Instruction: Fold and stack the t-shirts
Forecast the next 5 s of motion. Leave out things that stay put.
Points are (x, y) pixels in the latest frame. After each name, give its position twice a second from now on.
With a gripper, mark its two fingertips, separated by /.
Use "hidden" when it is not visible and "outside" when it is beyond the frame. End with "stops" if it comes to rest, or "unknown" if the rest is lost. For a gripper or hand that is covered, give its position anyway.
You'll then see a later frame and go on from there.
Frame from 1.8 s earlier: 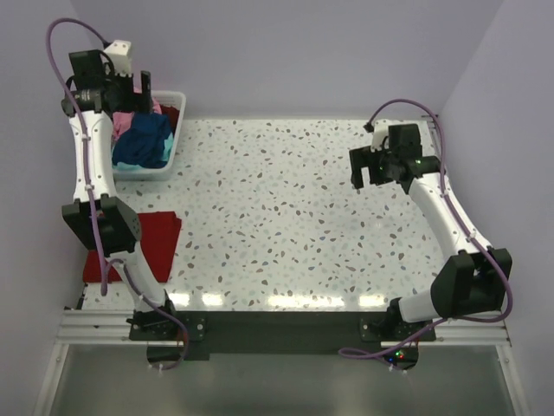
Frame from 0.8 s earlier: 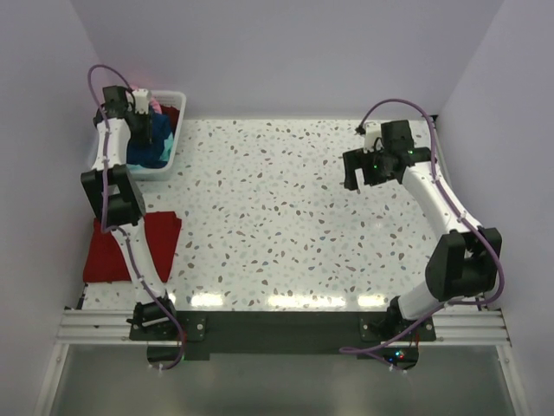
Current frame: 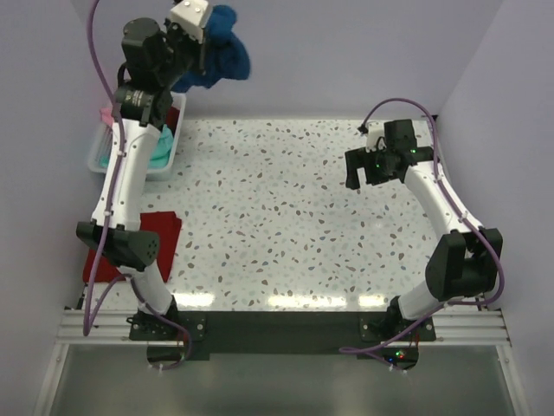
navy blue t-shirt: (210, 52) (243, 123) (276, 194) (293, 228) (293, 228) (293, 228) (293, 226) (288, 186) (300, 146) (296, 173) (277, 210)
robot's left gripper: (206, 37)/(209, 39) (181, 102)/(209, 110) (240, 209)/(249, 230) (253, 262)/(249, 281) (267, 273)/(263, 287) (259, 266)/(259, 266) (255, 255)/(255, 255) (203, 128)/(203, 128) (181, 90)/(181, 90) (170, 98)/(170, 98) (196, 158)/(196, 158)
robot's right gripper: (347, 185)/(374, 178) (359, 183)/(386, 176) (346, 216)/(367, 205) (336, 248)/(347, 240) (339, 256)/(348, 249) (343, 258)/(343, 258) (352, 240)/(352, 240) (399, 158)/(399, 158) (450, 92)/(451, 92) (446, 119)/(447, 118) (356, 200)/(356, 200)

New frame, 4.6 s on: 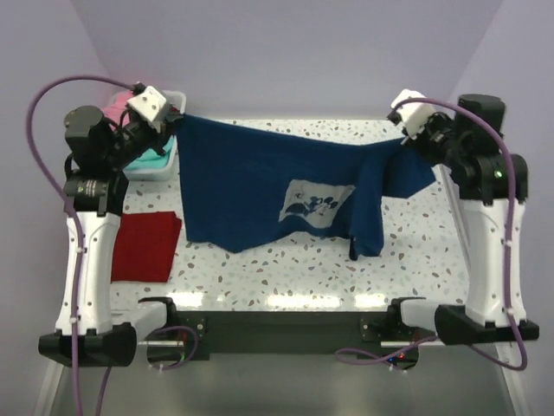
navy blue t-shirt: (290, 185) (272, 219) (274, 212) (274, 208) (273, 211) (273, 211) (273, 211) (273, 211) (275, 206) (291, 182) (303, 171)
robot's left gripper: (181, 115)/(181, 115) (198, 163)/(198, 163) (196, 157)/(196, 157) (202, 155)/(202, 155) (199, 154)/(199, 154) (201, 158)/(201, 158) (202, 158)/(202, 158) (203, 159)/(203, 159) (201, 157)/(201, 157) (192, 142)/(192, 142) (169, 140)/(169, 140)
robot's right gripper: (419, 137)/(419, 136) (351, 199)/(351, 199) (343, 154)/(343, 154) (379, 173)/(379, 173) (342, 162)/(343, 161) (346, 163)/(358, 156) (349, 179)/(364, 176) (342, 179)/(358, 174) (358, 176)/(358, 176) (413, 127)/(413, 127) (452, 120)/(453, 120)

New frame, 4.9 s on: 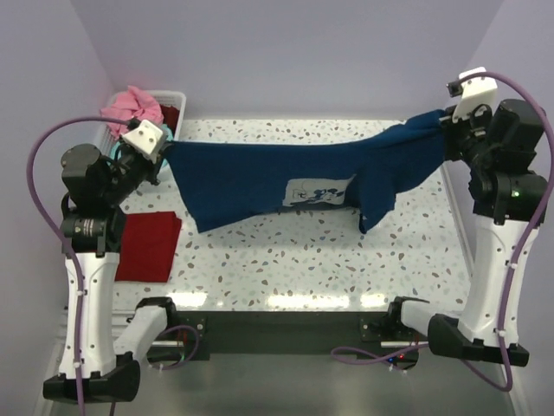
navy blue t-shirt: (303, 173) (300, 152) (338, 83) (313, 138) (298, 173) (296, 181) (297, 186) (298, 183) (298, 180) stops
robot's left gripper: (170, 142)/(170, 142) (186, 96)/(186, 96) (161, 7)/(161, 7) (205, 177)/(205, 177) (213, 232)/(213, 232) (209, 243)/(209, 243) (204, 232)/(204, 232) (206, 208)/(206, 208) (206, 201)/(206, 201) stops
robot's right gripper: (447, 128)/(448, 128) (440, 69)/(440, 69) outside (396, 158)/(397, 157) (369, 234)/(369, 233) (380, 251)/(380, 250) (381, 235)/(381, 235) (372, 192)/(372, 192) (363, 174)/(363, 173) (361, 162)/(361, 162) (360, 162)/(360, 161)

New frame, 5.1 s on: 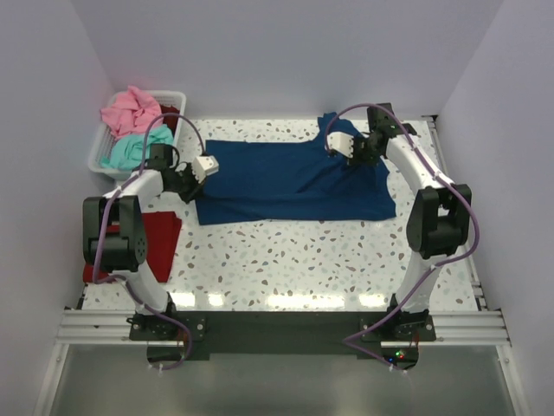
navy blue t-shirt: (298, 177) (298, 176) (298, 175) (298, 175) (298, 175) (298, 175) (299, 179) (300, 185) (302, 200) stops
robot's left gripper: (204, 195)/(204, 195) (209, 191)/(209, 191) (209, 186)/(209, 186) (191, 189)/(202, 197) (195, 210)/(207, 215) (199, 210)/(209, 213) (208, 213)/(209, 213) (202, 220)/(203, 221) (198, 232)/(204, 235) (239, 180)/(245, 188) (244, 183)/(251, 192)
robot's right gripper: (359, 160)/(359, 160) (360, 159)/(360, 159) (360, 155)/(360, 154) (386, 165)/(395, 155) (387, 205)/(396, 202) (388, 210)/(394, 209) (391, 211)/(391, 211) (402, 216)/(402, 216) (401, 238)/(409, 235) (363, 181)/(372, 176) (355, 190)/(355, 189)

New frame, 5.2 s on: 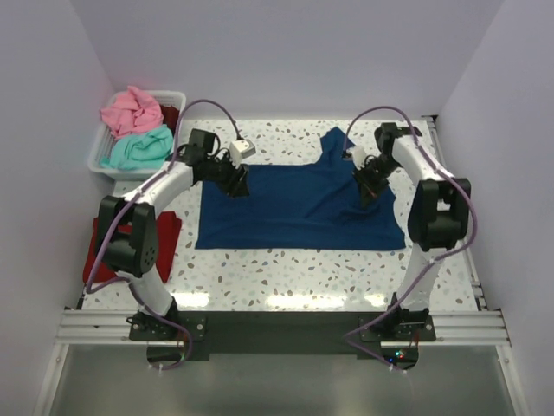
robot's left gripper: (244, 185)/(250, 194) (280, 201)/(281, 217) (353, 214)/(346, 225) (367, 212)/(362, 224) (368, 214)/(365, 225) (369, 212)/(367, 220) (364, 217)/(364, 219) (362, 214)/(362, 214) (360, 210)/(360, 210) (357, 213)/(357, 213) (356, 215)/(356, 215)
robot's right gripper: (363, 206)/(363, 206) (387, 235)/(395, 224) (383, 230)/(390, 227) (383, 231)/(390, 229) (385, 230)/(392, 228) (385, 230)/(392, 228) (385, 230)/(392, 228) (384, 226)/(392, 224) (382, 226)/(388, 224) (373, 234)/(378, 232) (377, 234)/(383, 232)

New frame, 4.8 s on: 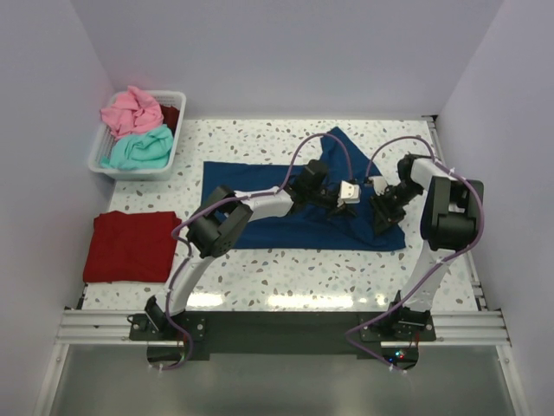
robot's left gripper: (356, 214)/(356, 214) (356, 215)/(356, 215) (352, 211)/(352, 211) (345, 202)/(345, 202) (338, 195)/(338, 195) (335, 188)/(335, 188) (298, 171)/(304, 180) (237, 199)/(244, 209) (232, 222)/(238, 229) (220, 160)/(231, 169) (210, 154)/(224, 162)
robot's right gripper: (375, 235)/(380, 233) (379, 234)/(382, 232) (384, 217)/(384, 217) (383, 188)/(383, 187) (375, 181)/(375, 181) (373, 174)/(373, 174) (374, 180)/(390, 174) (379, 223)/(388, 219) (389, 244)/(397, 240) (382, 170)/(393, 166) (361, 163)/(373, 161)

